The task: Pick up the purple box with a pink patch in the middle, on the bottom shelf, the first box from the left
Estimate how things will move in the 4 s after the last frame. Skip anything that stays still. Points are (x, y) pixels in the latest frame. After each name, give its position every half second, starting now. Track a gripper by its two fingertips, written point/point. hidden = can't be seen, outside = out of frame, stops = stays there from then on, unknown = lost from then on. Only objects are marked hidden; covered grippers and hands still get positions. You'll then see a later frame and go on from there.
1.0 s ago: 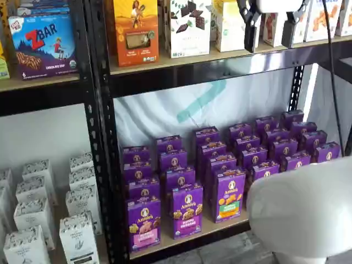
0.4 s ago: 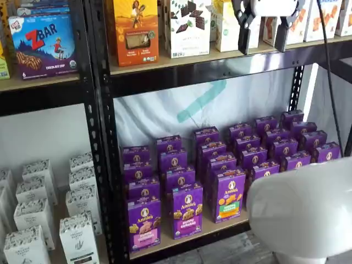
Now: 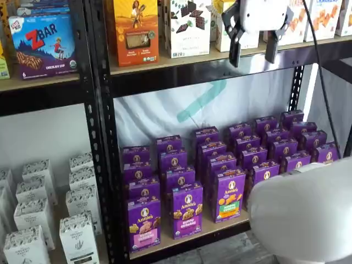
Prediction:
white gripper with black fingers: (235, 67)/(271, 63) (223, 93)/(257, 87) (210, 117)/(243, 112) (200, 146)/(231, 141) (195, 171)/(224, 165) (190, 190)/(219, 184) (185, 207)/(214, 200) (179, 208)/(207, 202) (171, 208)/(198, 202)

